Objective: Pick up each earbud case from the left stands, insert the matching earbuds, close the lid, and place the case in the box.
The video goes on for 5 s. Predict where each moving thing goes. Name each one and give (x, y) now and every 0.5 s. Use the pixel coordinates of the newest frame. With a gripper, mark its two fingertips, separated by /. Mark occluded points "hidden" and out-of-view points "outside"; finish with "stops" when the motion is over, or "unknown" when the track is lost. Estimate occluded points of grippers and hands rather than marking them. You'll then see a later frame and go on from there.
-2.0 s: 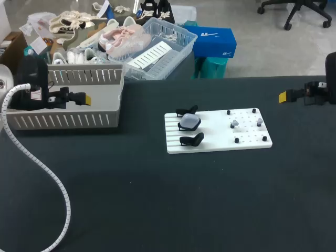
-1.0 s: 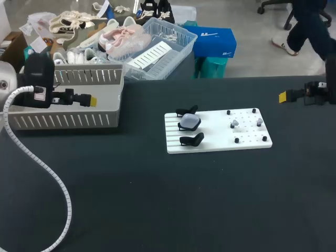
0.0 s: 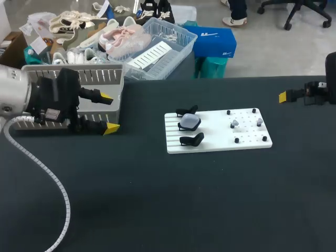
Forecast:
lavender earbud case: (190, 121) (190, 121) (190, 121) (190, 121) (190, 121) (190, 121) (190, 121) (190, 121) (190, 121) (190, 120) (189, 113)
robot's left gripper: (111, 102)/(117, 127) (131, 105)/(136, 130) (149, 108)/(154, 131) (164, 110)/(168, 133) (170, 111)/(176, 132) (175, 113)/(181, 129) (180, 118)/(183, 126) (181, 119)/(184, 128) (184, 120)/(187, 128) (186, 120)/(189, 126) (186, 118)/(188, 123)

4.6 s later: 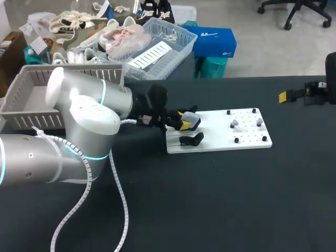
lavender earbud case: (190, 120) (189, 112) (189, 104) (189, 96) (195, 95) (198, 98) (199, 101) (200, 102) (201, 102) (204, 100) (207, 96)
robot's left gripper: (186, 120)/(189, 126) (186, 116)/(188, 122) (182, 107)/(185, 112) (187, 96)/(189, 102) (193, 93)/(196, 100) (196, 98)/(198, 105) (197, 100)/(199, 107) (199, 99)/(201, 105) (199, 104)/(200, 111) (199, 95)/(200, 102) (206, 90)/(207, 98)
robot's right gripper: (282, 100)/(305, 102) (282, 100)/(305, 102) (281, 99)/(304, 100) (253, 98)/(274, 93) (226, 103)/(242, 95) (212, 105)/(228, 97) (211, 103)/(226, 96) (210, 102)/(224, 94) (212, 98)/(227, 90) (231, 98)/(249, 89) (243, 111)/(266, 103)

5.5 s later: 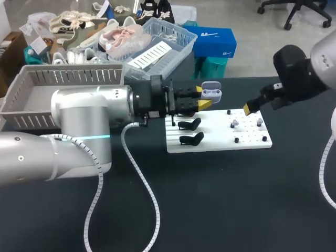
robot's right gripper: (248, 112)/(273, 107) (249, 114)/(276, 108) (255, 120)/(283, 112) (255, 121)/(282, 109) (259, 132)/(286, 118) (253, 127)/(277, 116) (255, 124)/(268, 118) (255, 125)/(267, 120) (255, 126)/(266, 122) stops

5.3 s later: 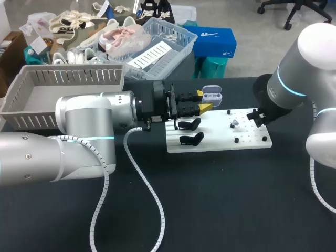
lavender earbud: hidden hidden hidden hidden (261, 116) (255, 111) (237, 94) (227, 90) (221, 90) (217, 90) (217, 90)
robot's right gripper: (259, 124)/(263, 123) (259, 120)/(264, 119) (259, 115)/(264, 114) (262, 114)/(267, 113) (259, 117)/(265, 117) (252, 114)/(258, 116) (235, 96)/(241, 98) (225, 92)/(231, 94) (220, 91)/(225, 93) (216, 91)/(222, 93) (216, 93)/(222, 95)

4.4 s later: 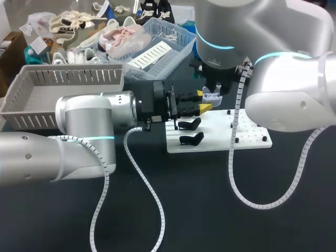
robot's right gripper: (216, 91)/(222, 93) (216, 93)/(222, 95) (215, 93)/(221, 95) (216, 92)/(221, 94) (214, 95)/(219, 97) (208, 93)/(223, 98) (224, 119)/(243, 120) (242, 130)/(263, 132) (237, 124)/(251, 127) (233, 124)/(247, 128) (232, 123)/(245, 127)

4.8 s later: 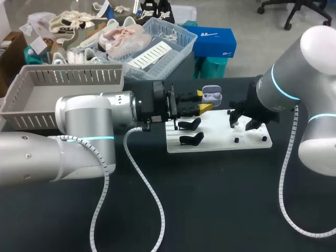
lavender earbud: (235, 123) (235, 123) (235, 123) (235, 123) (237, 123) (246, 123) (248, 120) (237, 103) (221, 89) (213, 90) (209, 94)
robot's right gripper: (234, 124)/(247, 128) (231, 122)/(242, 126) (230, 124)/(239, 127) (233, 124)/(238, 126) (236, 122)/(240, 124) (245, 122)/(249, 124) (247, 118)/(252, 120) (236, 100)/(241, 99) (221, 86)/(225, 84) (213, 88)/(217, 86) (209, 92)/(213, 91)

